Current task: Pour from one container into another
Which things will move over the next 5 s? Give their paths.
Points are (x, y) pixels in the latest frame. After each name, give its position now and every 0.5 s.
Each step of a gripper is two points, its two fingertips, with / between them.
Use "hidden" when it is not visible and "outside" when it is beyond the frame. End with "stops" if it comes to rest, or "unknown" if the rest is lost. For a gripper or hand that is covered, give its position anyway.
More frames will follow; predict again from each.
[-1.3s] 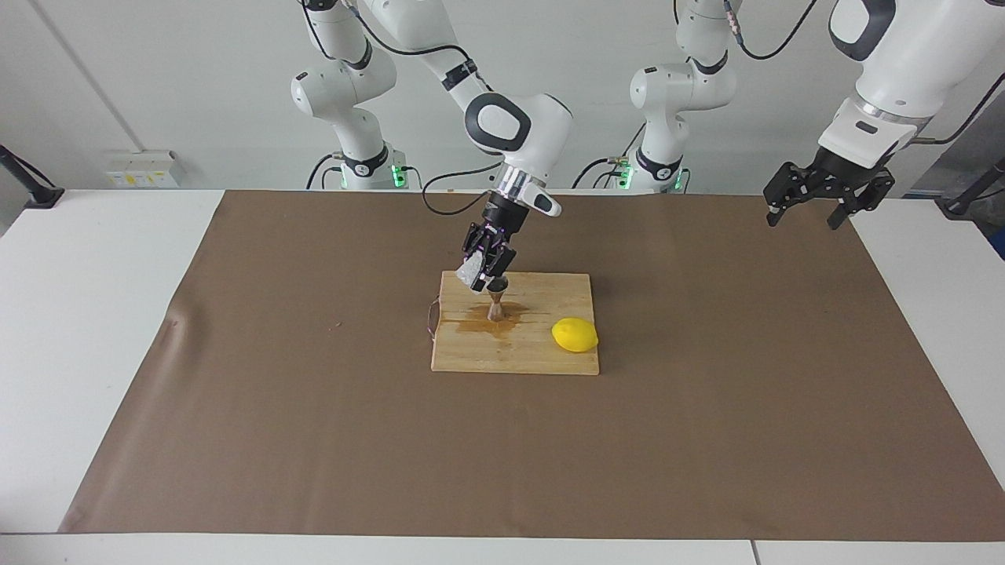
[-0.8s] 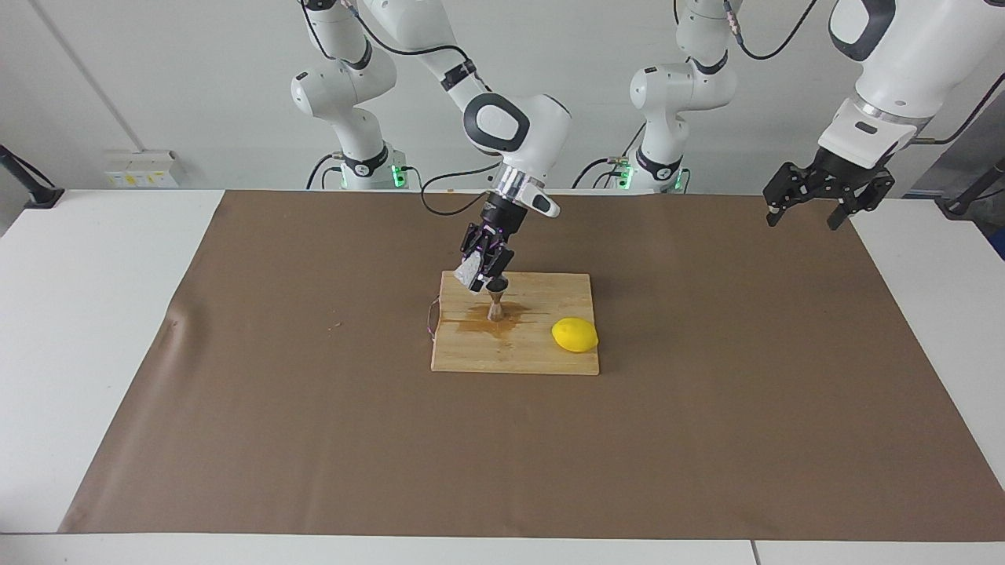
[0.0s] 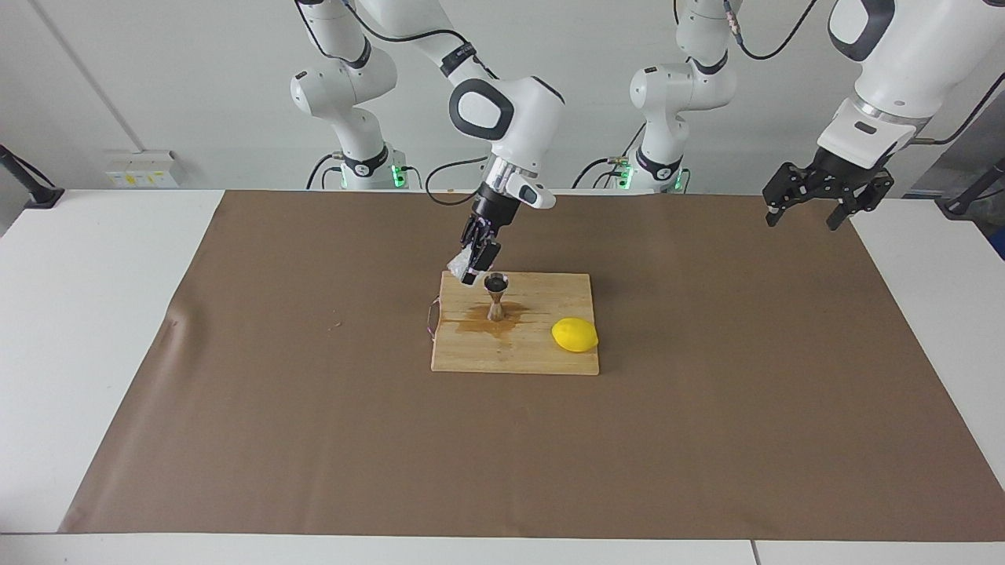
small translucent white cup: (463, 267) (442, 275) (419, 284) (388, 295) (366, 299) (355, 302) stops
robot's right gripper: (466, 283)/(462, 272) (456, 285)/(455, 272) (415, 299)/(418, 281) (381, 316)/(386, 296) (364, 317)/(368, 296) (358, 319)/(362, 300) (356, 323)/(360, 304) (357, 326)/(361, 307) (358, 326)/(362, 306) (356, 330)/(362, 298) (352, 323)/(358, 287)

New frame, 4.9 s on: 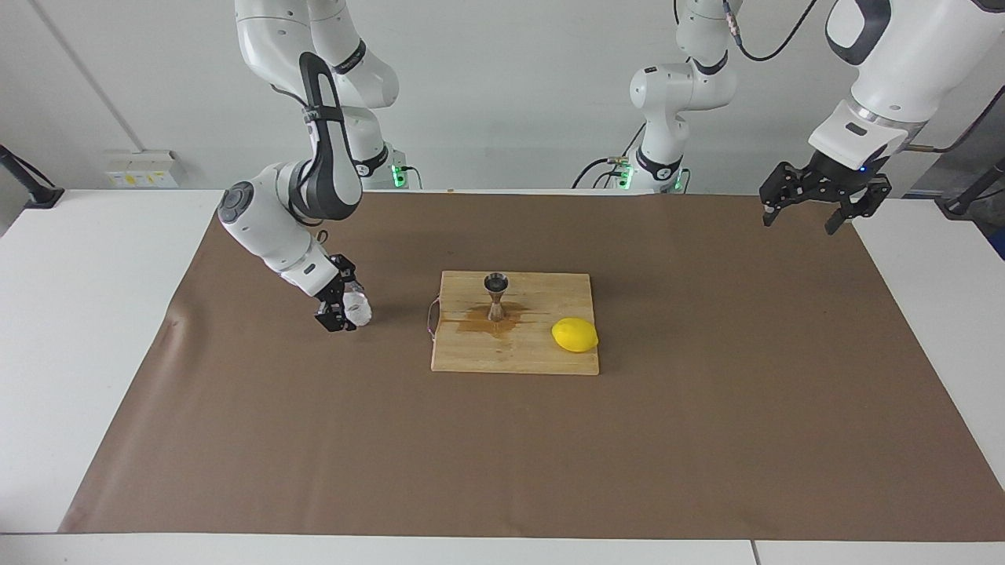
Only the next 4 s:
robot's right gripper: (354, 328)/(360, 294) (332, 311)/(343, 275) (303, 289)/(330, 252) (306, 266)/(350, 239) (290, 241)/(347, 229) (285, 217)/(342, 217) (265, 213)/(320, 216) stops

